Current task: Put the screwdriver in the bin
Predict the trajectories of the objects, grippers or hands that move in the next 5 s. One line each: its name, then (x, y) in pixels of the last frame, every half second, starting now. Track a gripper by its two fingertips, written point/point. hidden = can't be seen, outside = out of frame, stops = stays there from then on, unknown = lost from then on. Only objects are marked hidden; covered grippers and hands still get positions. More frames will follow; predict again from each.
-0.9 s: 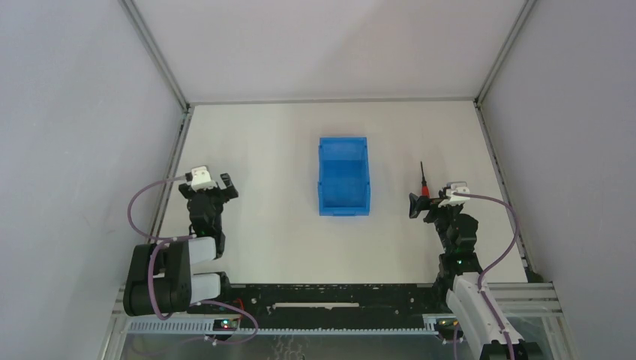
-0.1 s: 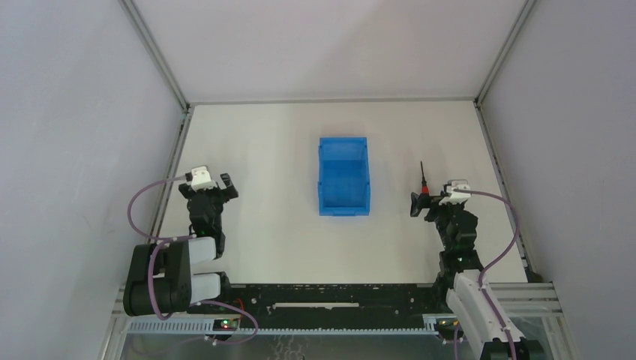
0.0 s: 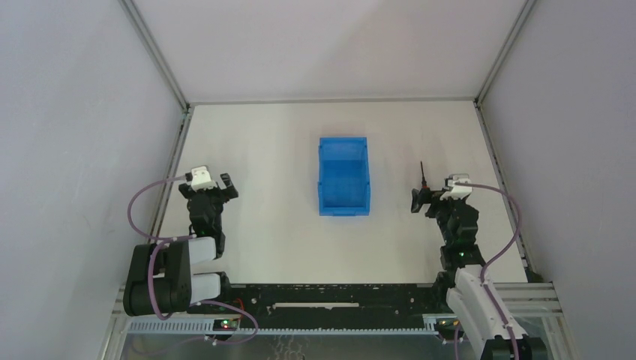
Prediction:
red-handled screwdriver: (424, 183) (424, 183) (424, 183) (424, 183) (424, 183) (424, 183) (424, 182) (427, 177) (431, 167) (427, 153) (393, 120)
right gripper: (414, 211)/(430, 216) (425, 184)/(441, 192) (427, 177)/(446, 185) (416, 181)/(444, 187) (412, 188)/(440, 192) (417, 190)/(435, 192) (420, 190)/(430, 191) (424, 186)/(431, 187) (427, 177)/(434, 179) (423, 165)/(431, 167) (390, 136)/(398, 138)

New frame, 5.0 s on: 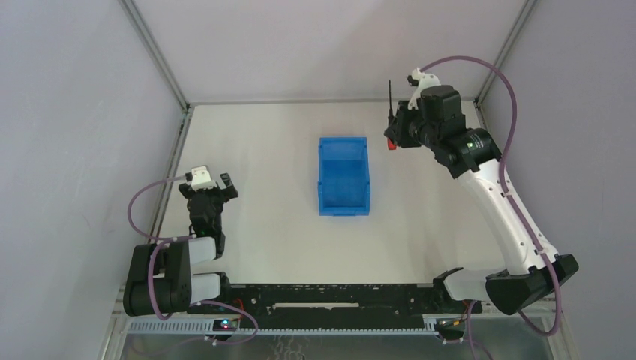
red-handled screwdriver: (391, 117) (361, 118) (344, 139) (341, 162) (339, 176) (340, 180) stops
right gripper: (388, 134)/(396, 136) (358, 134)/(366, 135) (342, 149)/(350, 149) (339, 171)/(347, 170) (337, 184)/(345, 183) (338, 187)/(346, 186) (335, 186)/(350, 185) (329, 171)/(352, 170) (334, 162)/(359, 161) (379, 161)/(401, 161) (410, 162)/(432, 164)

